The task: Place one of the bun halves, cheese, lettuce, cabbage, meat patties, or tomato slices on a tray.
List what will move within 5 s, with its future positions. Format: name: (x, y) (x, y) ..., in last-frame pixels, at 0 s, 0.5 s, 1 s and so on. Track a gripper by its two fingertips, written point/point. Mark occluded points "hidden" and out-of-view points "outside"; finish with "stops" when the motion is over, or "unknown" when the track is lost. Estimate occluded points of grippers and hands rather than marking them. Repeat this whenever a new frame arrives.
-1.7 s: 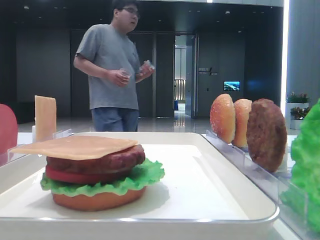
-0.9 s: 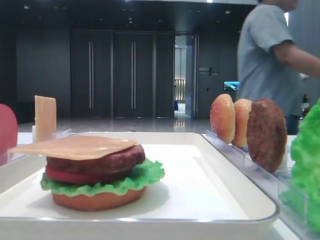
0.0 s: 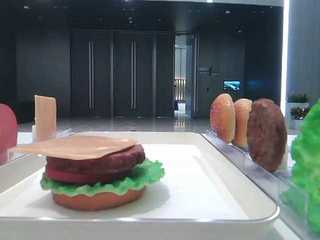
robot's right gripper: outside outside outside (308, 67)/outside (293, 67)/outside (231, 64)/(265, 72) (191, 56)/(223, 67) (189, 71)/(220, 80) (193, 82)/(224, 89) (198, 82)/(228, 88) (197, 87)/(228, 93)

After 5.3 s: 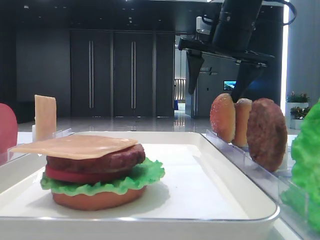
sesame top bun half: (222, 119) (222, 119) (220, 116) (220, 111) (221, 106) (221, 101) (207, 66) (168, 38) (126, 18) (86, 5) (84, 25)
robot's right gripper: (196, 96)/(227, 101) (195, 103)/(225, 109) (199, 106)/(221, 109) (210, 106)/(221, 108) (212, 107)/(222, 107) (215, 90)/(224, 91) (206, 53)/(215, 56) (160, 7)/(169, 18) outside outside outside/(105, 11)

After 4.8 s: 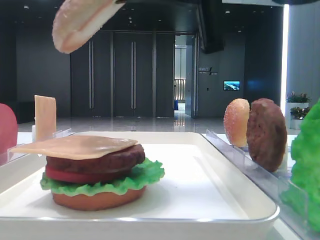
sesame top bun half: (88, 15) (77, 40) (63, 59) (64, 73) (66, 83) (68, 93) (70, 100) stops
robot's right gripper: outside (94, 5)/(100, 25) (83, 26)/(88, 46) (84, 40)/(89, 58) (85, 56)/(90, 74) (86, 64)/(92, 82) (87, 66)/(92, 83) (88, 69)/(94, 86) stops

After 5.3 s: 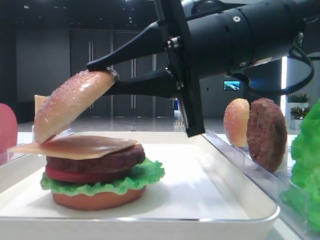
sesame top bun half: (74, 105) (74, 108) (81, 115) (93, 127) (95, 130) stops
robot's right gripper: (89, 72)/(95, 89) (90, 76)/(96, 92) (91, 79)/(106, 114) (103, 107)/(124, 141) (125, 97)/(148, 128) (155, 52)/(178, 77) (275, 52)/(300, 66) outside outside outside outside

